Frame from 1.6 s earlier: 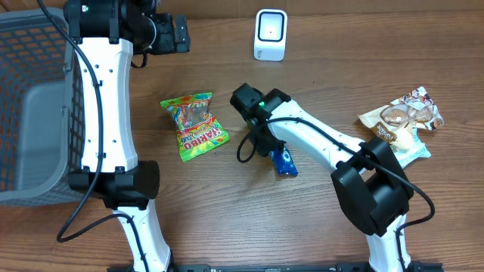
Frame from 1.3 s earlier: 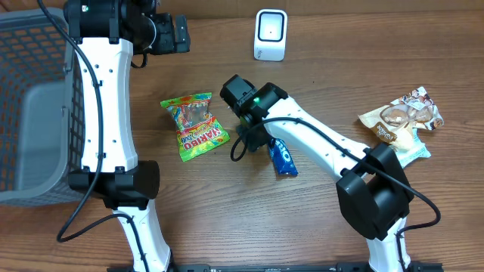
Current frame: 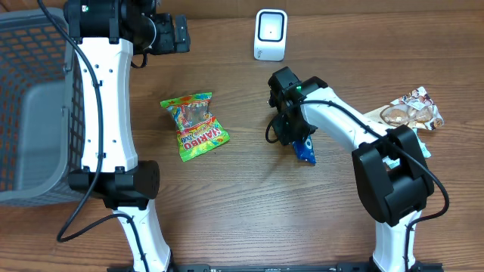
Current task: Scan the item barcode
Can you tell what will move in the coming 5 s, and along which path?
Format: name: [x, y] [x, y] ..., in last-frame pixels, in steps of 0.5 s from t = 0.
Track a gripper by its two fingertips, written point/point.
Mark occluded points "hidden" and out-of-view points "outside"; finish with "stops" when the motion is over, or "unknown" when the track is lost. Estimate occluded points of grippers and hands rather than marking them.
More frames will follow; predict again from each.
blue Oreo pack: [298, 136] [300, 136] [302, 137] [302, 137] [262, 142] [264, 149] [265, 151] [265, 151] [264, 149] [262, 145] [262, 117]
robot's right gripper: [287, 144]/[301, 137] [298, 144]/[308, 136] [304, 137]/[314, 129] [307, 137]/[308, 137] [259, 144]/[260, 144] [272, 151]/[285, 152] [269, 140]/[283, 134] [259, 174]/[270, 163] [272, 175]/[280, 166] [273, 169]/[274, 168] [269, 127]/[270, 126]

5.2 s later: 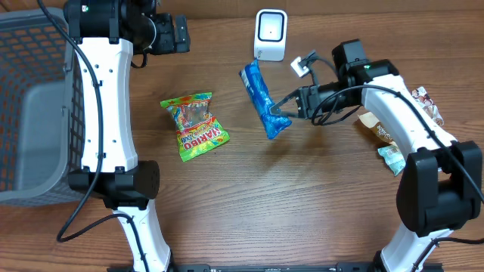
blue Oreo pack: [263, 100] [292, 41] [313, 34] [286, 25] [274, 24] [272, 24] [271, 24] [275, 33] [296, 51] [363, 88] [380, 101]
robot's right gripper: [273, 114]/[273, 114] [304, 59]/[304, 58] [317, 50]/[317, 49] [275, 56]/[276, 56] [280, 58]/[281, 57] [277, 57]/[278, 56] [284, 59]/[284, 58] [282, 63]/[283, 62] [298, 61]/[299, 61] [400, 92]/[401, 93] [380, 104]/[395, 114]

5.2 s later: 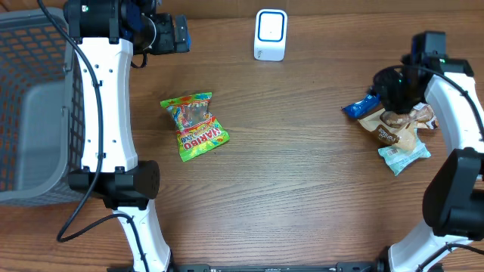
green Haribo candy bag: [195, 125] [195, 125] [195, 125] [194, 125] [205, 125] [237, 125] [257, 126] [257, 127] [257, 127] [251, 122] [254, 126]
robot's right gripper: [367, 95]/[383, 104] [257, 78]/[274, 77] [210, 132]/[227, 128] [212, 137]/[230, 136] [222, 141]/[222, 141] [279, 127]/[279, 127] [269, 108]/[281, 103] [242, 138]/[259, 123] [256, 142]/[267, 133] [249, 141]/[249, 141] [266, 102]/[266, 102]

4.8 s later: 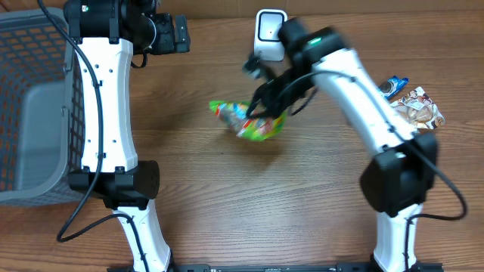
green Haribo candy bag: [248, 119] [263, 137] [276, 151] [276, 152] [276, 152] [275, 153] [275, 153] [266, 153] [237, 149] [279, 149] [231, 156]
robot's right gripper: [250, 121]/[250, 121] [267, 115]/[267, 115] [273, 135]/[279, 133] [250, 153]/[268, 139] [240, 160]/[270, 140] [243, 169]/[272, 148] [257, 164]/[268, 155] [265, 153]/[265, 153] [234, 130]/[234, 130] [275, 136]/[275, 136] [247, 144]/[247, 144]

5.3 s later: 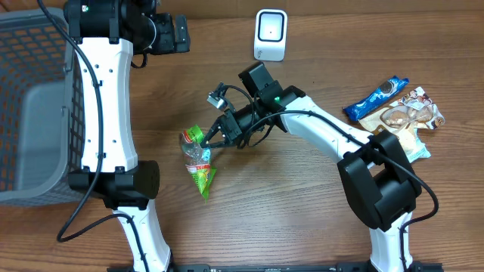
green Haribo candy bag: [197, 160] [241, 157] [268, 155] [269, 155] [274, 144] [277, 133] [283, 129] [287, 130] [268, 132] [235, 133] [231, 126]
robot's right gripper: [204, 148]/[204, 148] [251, 157]/[251, 157] [257, 132]/[270, 132] [236, 174]/[252, 161] [255, 179]/[273, 158] [269, 168]/[286, 147] [267, 147]/[286, 128] [271, 147]/[291, 131] [284, 145]/[285, 144] [238, 144]/[238, 144] [231, 133]/[231, 133]

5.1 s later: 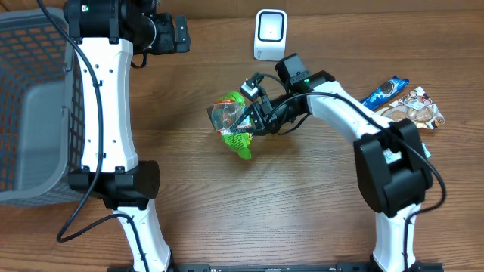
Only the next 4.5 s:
green Haribo candy bag: [231, 124] [236, 123] [257, 99] [292, 79] [316, 77] [334, 74] [327, 77] [320, 75] [301, 53] [299, 37]
robot's right gripper: [232, 135]/[232, 135] [233, 138]/[233, 138] [257, 108]/[257, 108] [291, 97]/[291, 97] [322, 106]/[322, 106] [321, 100]/[321, 100] [320, 98]/[320, 98] [321, 93]/[321, 93] [304, 73]/[304, 73] [311, 50]/[311, 50]

